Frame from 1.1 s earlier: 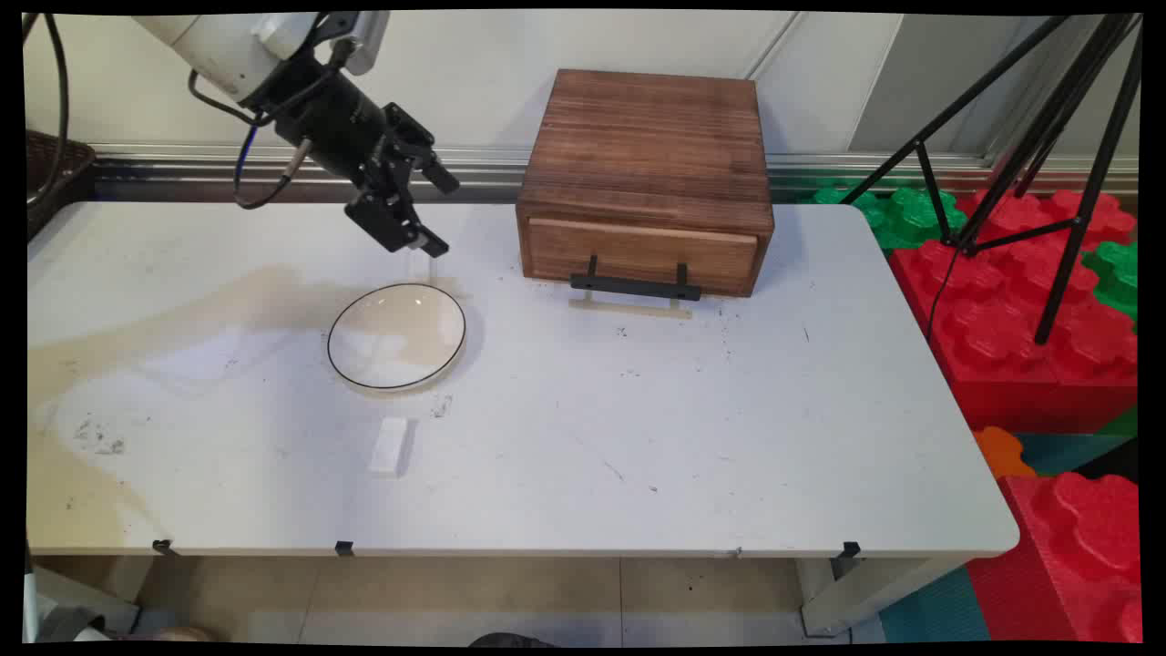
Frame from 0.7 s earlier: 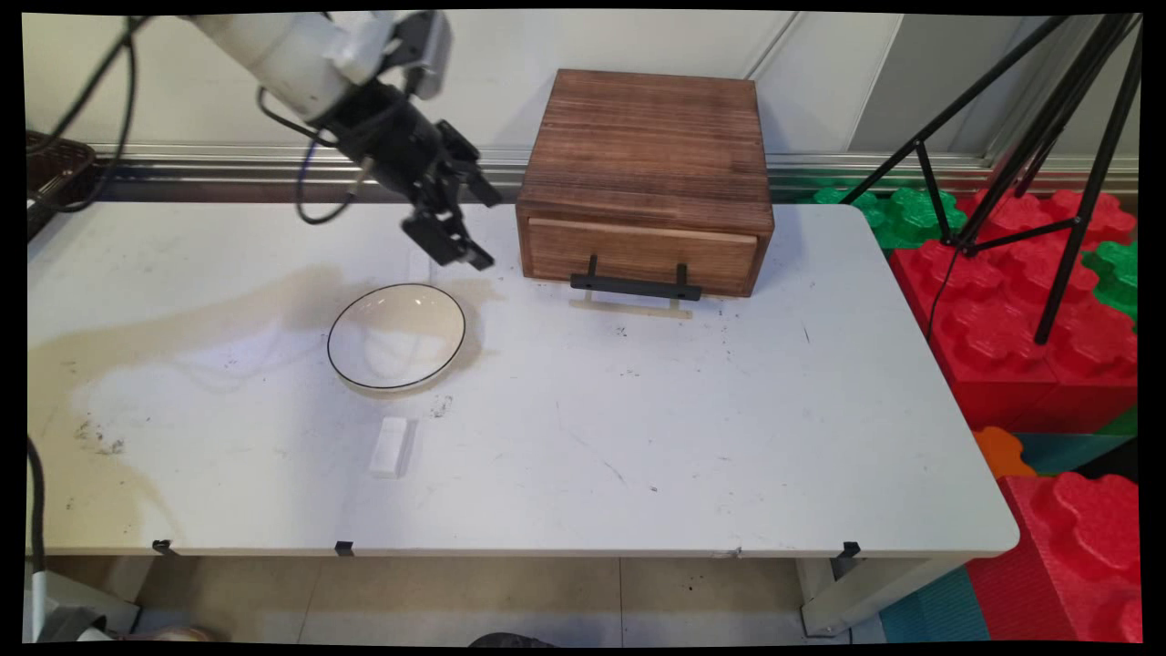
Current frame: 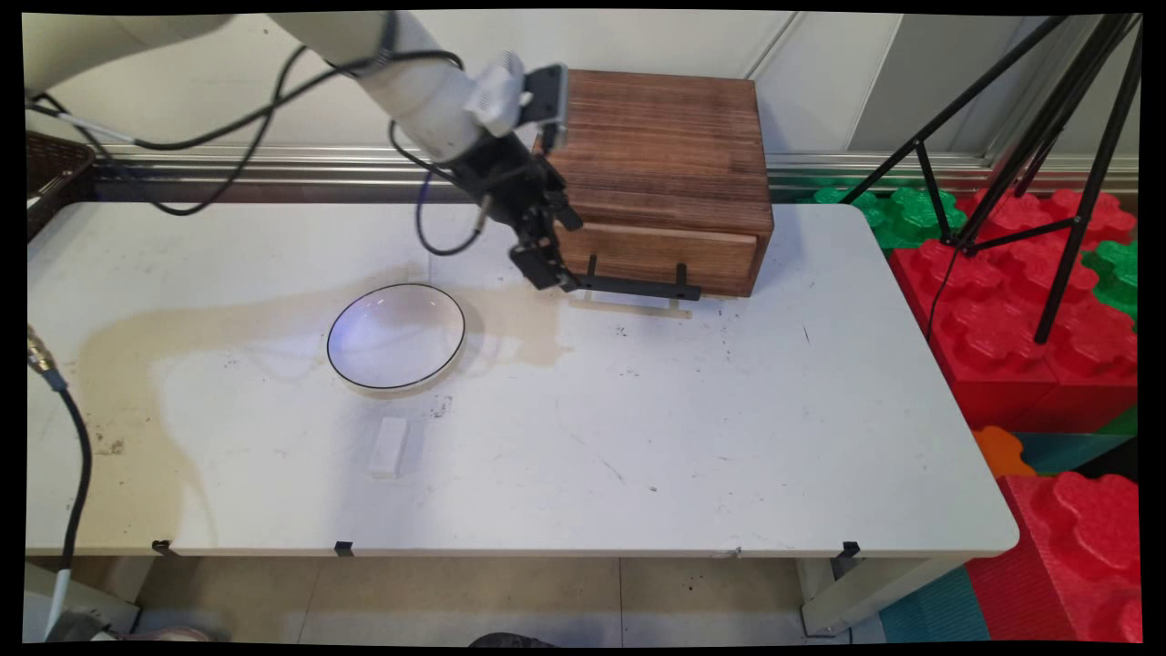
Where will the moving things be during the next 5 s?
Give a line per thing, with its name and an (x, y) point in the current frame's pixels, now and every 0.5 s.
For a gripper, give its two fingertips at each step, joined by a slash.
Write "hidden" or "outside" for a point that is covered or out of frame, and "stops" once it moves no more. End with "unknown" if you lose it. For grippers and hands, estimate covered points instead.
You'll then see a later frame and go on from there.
wooden drawer with black handle: (639, 261) (639, 261) (639, 261) (639, 262) (639, 268) (639, 280) (638, 293) (638, 304) (637, 314) (636, 324) (636, 333)
silver table knife: hidden hidden hidden hidden hidden hidden hidden (641, 242) (640, 256) (640, 270) (639, 282)
silver fork: hidden hidden hidden hidden hidden hidden (641, 262) (640, 279) (639, 296) (638, 312) (638, 325)
black robot gripper: (572, 286)/(578, 224) (611, 311)/(615, 253) (627, 328)/(632, 272) (630, 340)/(636, 285) (632, 359)/(637, 299) (634, 384)/(639, 321) (630, 414)/(636, 350) (624, 438)/(631, 370) (621, 461)/(629, 391) (620, 484)/(627, 411) (618, 505)/(625, 430)

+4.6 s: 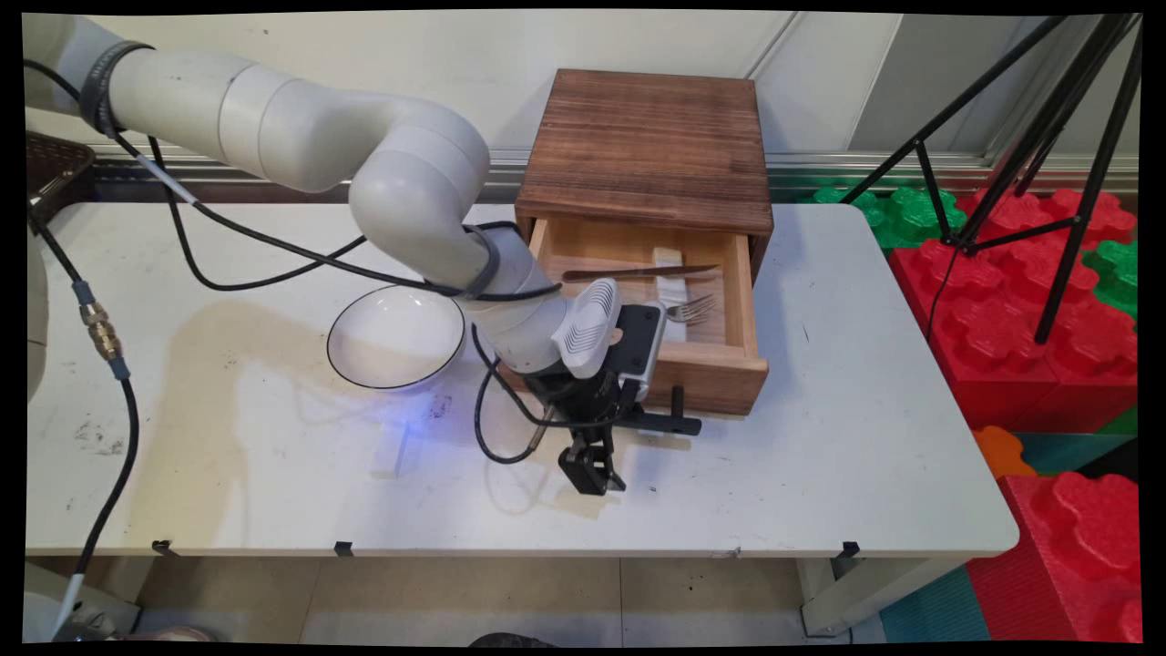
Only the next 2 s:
wooden drawer with black handle: (636, 326) (636, 334) (635, 342) (634, 350) (634, 355)
silver table knife: (639, 273) (639, 285) (639, 296) (639, 305) (639, 310)
silver fork: (638, 315) (638, 328) (638, 340) (638, 351) (638, 357)
black robot gripper: (619, 488)/(627, 415) (617, 509)/(624, 434) (615, 528)/(622, 451) (613, 543)/(621, 465) (610, 552)/(619, 474)

